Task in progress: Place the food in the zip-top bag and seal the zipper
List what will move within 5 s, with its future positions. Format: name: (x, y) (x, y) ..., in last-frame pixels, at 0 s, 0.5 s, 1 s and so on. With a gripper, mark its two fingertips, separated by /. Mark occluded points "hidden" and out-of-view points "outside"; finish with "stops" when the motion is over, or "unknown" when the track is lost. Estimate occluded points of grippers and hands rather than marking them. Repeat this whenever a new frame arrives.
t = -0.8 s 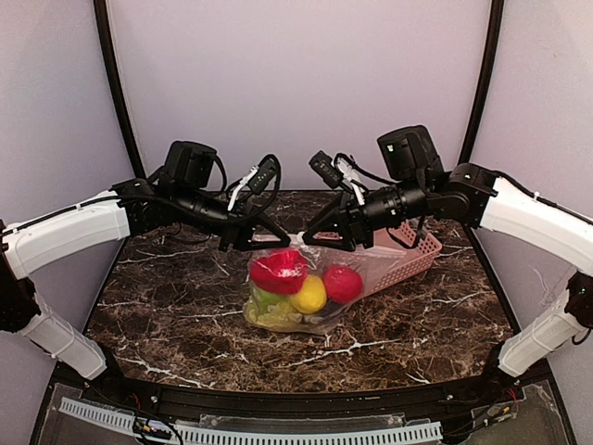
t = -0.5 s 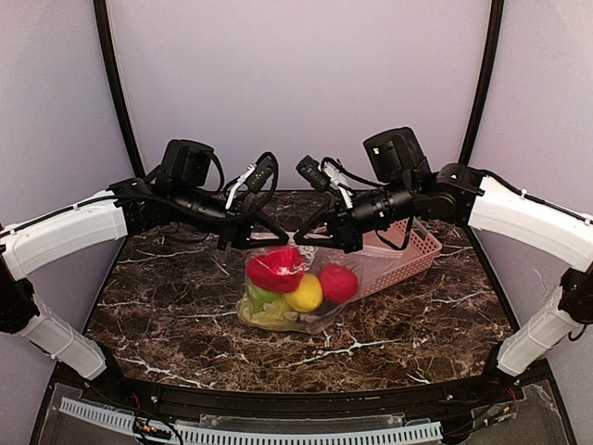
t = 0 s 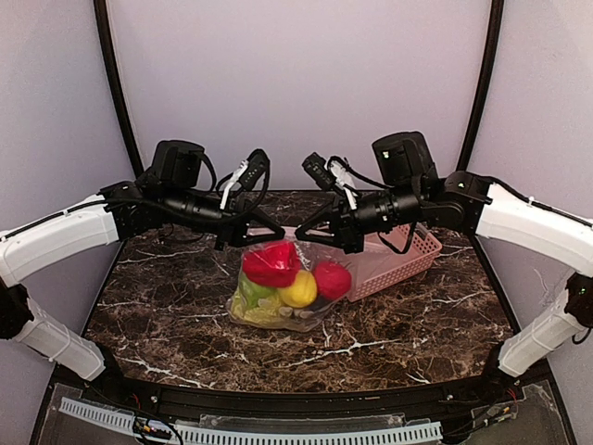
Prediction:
robot's left gripper: (280, 230)/(280, 231) (279, 227)/(279, 228) (279, 229)/(279, 229) (276, 228)/(276, 229) (259, 228)/(259, 229) (258, 234)/(258, 235) (258, 236)/(258, 237) (257, 230)/(257, 241) (262, 235)/(261, 235) stops
robot's right gripper: (300, 235)/(301, 233) (304, 233)/(305, 232) (305, 236)/(306, 235) (306, 237)/(307, 236) (330, 245)/(333, 235) (307, 249)/(313, 236) (281, 237)/(286, 230) (277, 234)/(278, 233) stops

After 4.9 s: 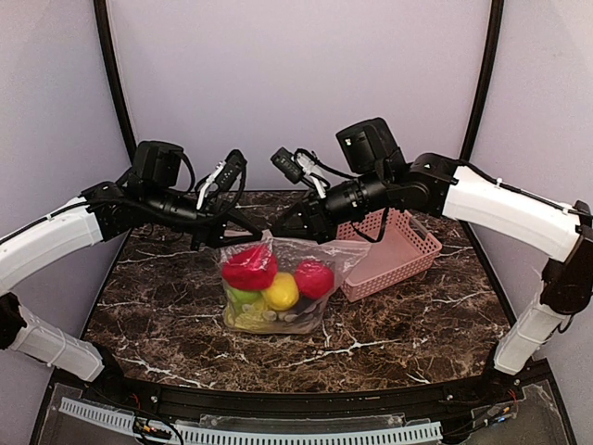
clear zip-top bag of food: (285, 278) (287, 277) (287, 275) (286, 273) (285, 270) (284, 270) (281, 270) (275, 267) (264, 267) stops
robot's left gripper: (261, 235)/(261, 236) (261, 225)/(261, 226) (261, 224)/(261, 225) (262, 223)/(261, 224) (262, 223)/(262, 224) (236, 215)/(237, 215) (234, 213)/(235, 214) (229, 210)/(230, 212) (205, 200)/(226, 216) (153, 207)/(183, 209) (119, 217)/(153, 218)
robot's right gripper: (272, 232)/(273, 231) (284, 227)/(285, 226) (290, 229)/(290, 228) (296, 232)/(297, 230) (303, 226)/(303, 225) (341, 229)/(342, 228) (345, 231)/(346, 230) (348, 243)/(356, 231) (351, 233)/(373, 216) (375, 226)/(403, 223) (422, 223)/(451, 223)

